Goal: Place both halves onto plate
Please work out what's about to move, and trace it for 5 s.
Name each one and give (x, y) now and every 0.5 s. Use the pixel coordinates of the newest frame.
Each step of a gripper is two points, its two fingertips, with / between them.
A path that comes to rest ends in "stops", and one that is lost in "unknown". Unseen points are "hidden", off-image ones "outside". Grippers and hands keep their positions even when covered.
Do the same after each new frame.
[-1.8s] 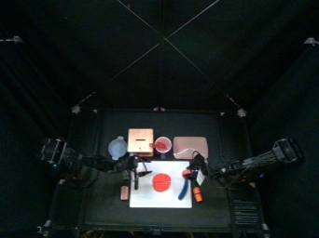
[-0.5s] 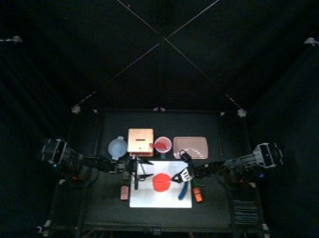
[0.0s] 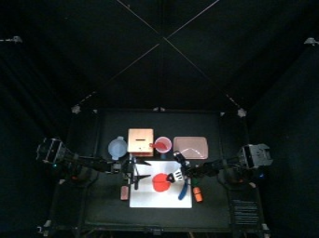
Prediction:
red dough half: (161, 178) (161, 178) (161, 178) (161, 178) (165, 173) (173, 162) (189, 146) (191, 147) (193, 149) stops
right gripper: (166, 180)/(167, 176) (163, 180)/(164, 176) (162, 180)/(164, 175) (163, 180)/(165, 176) (166, 175)/(167, 173) (173, 165)/(174, 163) (188, 148)/(188, 146) (190, 148)/(190, 147) (192, 149)/(192, 146) (188, 153)/(192, 155) (181, 164)/(185, 163)

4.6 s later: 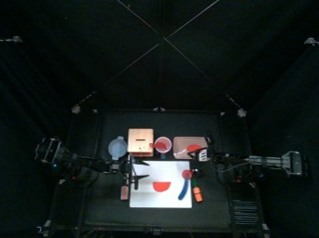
red dough half: (161, 186) (161, 186) (161, 186) (161, 186) (161, 186) (161, 186) (161, 186) (161, 186) (161, 186) (166, 181) (178, 161)
left gripper: (150, 175)/(150, 165) (150, 178)/(150, 168) (150, 181)/(150, 170) (150, 183)/(151, 172) (151, 182)/(151, 171) stops
right gripper: (187, 154)/(191, 157) (179, 166)/(184, 165) (172, 179)/(176, 173) (165, 189)/(169, 179) (162, 191)/(165, 182) (161, 193)/(163, 184) (161, 194)/(163, 184) (161, 193)/(162, 185) (161, 191)/(162, 186) (165, 185)/(166, 182) (177, 164)/(179, 162)

